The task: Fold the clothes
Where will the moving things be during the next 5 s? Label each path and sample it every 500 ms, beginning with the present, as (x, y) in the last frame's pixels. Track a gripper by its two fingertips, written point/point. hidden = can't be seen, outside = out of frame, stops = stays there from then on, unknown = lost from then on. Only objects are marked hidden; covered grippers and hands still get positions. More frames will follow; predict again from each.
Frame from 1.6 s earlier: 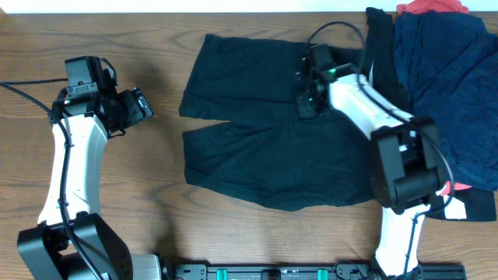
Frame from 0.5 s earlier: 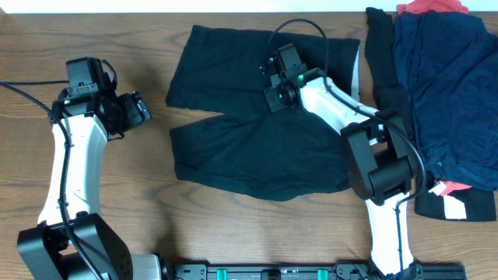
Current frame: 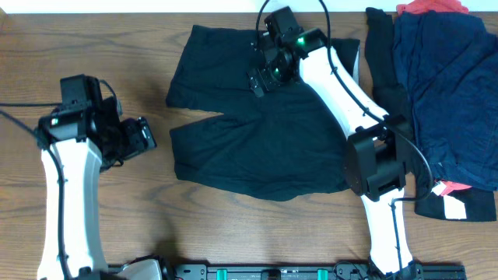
dark teal shorts: (266, 114) (266, 114) (266, 114) (266, 114) (266, 114) (264, 115) (261, 117) (258, 117) stops
robot's left gripper: (118, 154)/(152, 139) (154, 183)/(180, 169) (163, 181)/(187, 169) (164, 174)/(185, 163) (178, 172)/(183, 169) (178, 171)/(179, 170) (160, 140)/(160, 140) (148, 145)/(177, 131) (153, 187)/(180, 171) (156, 198)/(172, 188) (158, 181)/(173, 172)
robot's right gripper: (252, 88)/(282, 76) (263, 87)/(292, 77) (265, 83)/(293, 73) (265, 79)/(292, 71) stops

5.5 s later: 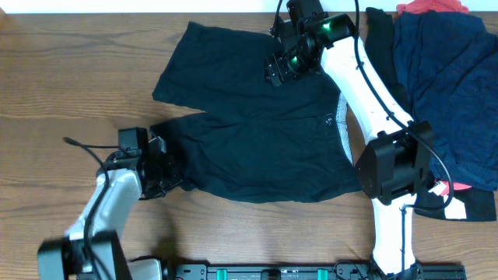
dark teal shorts: (256, 117) (252, 124) (250, 126) stops
robot's left gripper: (179, 177)/(180, 177) (175, 198)/(176, 198) (175, 199)/(176, 198) (155, 171)/(172, 161) (155, 173)/(177, 159) (141, 185)/(174, 167) (149, 210)/(182, 187) (161, 224)/(189, 203) (154, 219)/(177, 193) (156, 221)/(172, 202) (166, 194)/(167, 193)
robot's right gripper: (267, 78)/(293, 70) (272, 90)/(294, 83) (265, 117)/(269, 116) (266, 129)/(269, 127) (264, 129)/(269, 126) (262, 128)/(269, 124) (260, 125)/(269, 121) (262, 121)/(272, 116) (261, 121)/(272, 116) (260, 119)/(271, 114) (264, 118)/(266, 117)

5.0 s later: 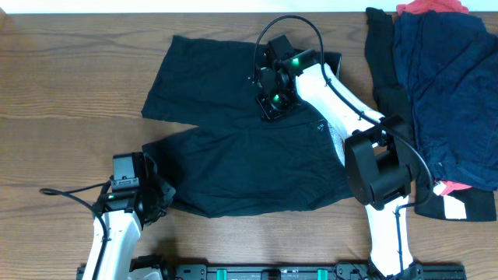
dark teal shorts: (247, 128) (247, 121) (244, 117) (244, 116) (244, 116) (244, 116) (244, 116) (241, 117) (238, 118) (235, 121) (235, 122)
robot's left gripper: (166, 194)/(167, 193) (159, 159)/(160, 158) (151, 142)/(151, 142) (155, 125)/(156, 125) (143, 136)/(172, 117) (135, 169)/(165, 146) (146, 166)/(164, 149) (155, 159)/(156, 158) (146, 158)/(147, 158) (143, 162)/(144, 161) (144, 165)/(144, 164)
robot's right gripper: (264, 118)/(266, 117) (285, 120)/(286, 120) (312, 132)/(318, 131) (303, 145)/(310, 144) (300, 142)/(308, 140) (297, 139)/(308, 136) (296, 138)/(308, 135) (295, 137)/(307, 133) (297, 140)/(308, 137) (296, 166)/(308, 164) (305, 194)/(323, 194)

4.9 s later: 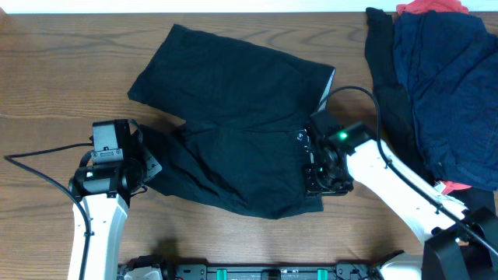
dark teal shorts: (235, 122) (235, 122) (235, 122) (236, 124) (241, 130) (238, 138) (239, 133) (242, 129) (244, 127) stops
robot's left gripper: (144, 165)/(144, 164) (144, 165)/(144, 164) (144, 164)/(144, 164) (138, 162)/(139, 161) (138, 178)/(139, 177) (129, 183)/(130, 183) (129, 147)/(130, 146) (147, 110)/(148, 110) (157, 106)/(158, 105) (136, 110)/(170, 94) (141, 115)/(177, 104)
robot's right gripper: (306, 193)/(323, 193) (310, 204)/(324, 205) (310, 207)/(318, 208) (322, 200)/(322, 200) (362, 167)/(362, 167) (366, 175)/(366, 175) (360, 141)/(360, 141) (351, 121)/(351, 121) (348, 105)/(348, 105) (334, 94)/(362, 94) (326, 95)/(349, 95)

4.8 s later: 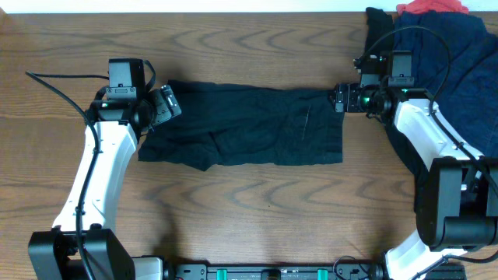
robot's left gripper: (136, 116)/(172, 100) (145, 115)/(182, 106) (148, 122)/(185, 113) (147, 121)/(183, 112) (140, 119)/(174, 111) (149, 123)/(181, 119) (136, 120)/(166, 112) (147, 115)/(176, 112) (164, 120)/(181, 121) (141, 119)/(146, 118) (163, 112)/(164, 112)
robot's right gripper: (329, 96)/(355, 96) (327, 94)/(327, 94) (332, 105)/(332, 105) (338, 99)/(364, 101) (328, 99)/(355, 98) (328, 108)/(355, 107) stops

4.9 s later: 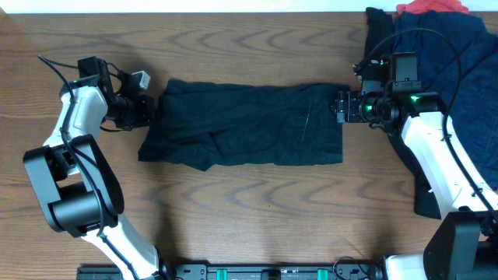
dark teal shorts: (245, 124) (245, 124) (245, 124) (245, 124) (244, 123) (241, 125) (252, 124) (260, 124) (243, 123) (227, 123) (222, 122)
robot's left gripper: (158, 115)/(159, 115) (167, 113)/(167, 113) (169, 123)/(170, 123) (168, 124)/(168, 124) (167, 124)/(168, 124) (167, 125)/(168, 125) (176, 131)/(177, 131) (187, 129)/(188, 129) stops
robot's right gripper: (330, 105)/(356, 105) (325, 107)/(346, 106) (323, 108)/(351, 110) (330, 121)/(351, 123) (317, 118)/(330, 121) (323, 127)/(323, 127) (354, 115)/(354, 115) (315, 108)/(315, 108) (257, 98)/(257, 98) (215, 103)/(215, 103) (192, 115)/(214, 106)

